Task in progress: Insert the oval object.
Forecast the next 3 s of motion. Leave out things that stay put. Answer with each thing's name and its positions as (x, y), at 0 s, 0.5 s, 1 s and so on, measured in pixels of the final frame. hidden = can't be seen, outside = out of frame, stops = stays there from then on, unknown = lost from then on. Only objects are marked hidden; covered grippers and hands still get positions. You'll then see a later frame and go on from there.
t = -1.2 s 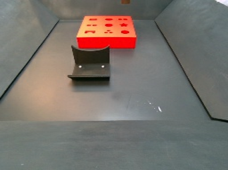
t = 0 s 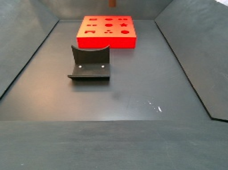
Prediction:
brown oval peg: (112, 4) (109, 6) (106, 8) (107, 9) (108, 10) stops

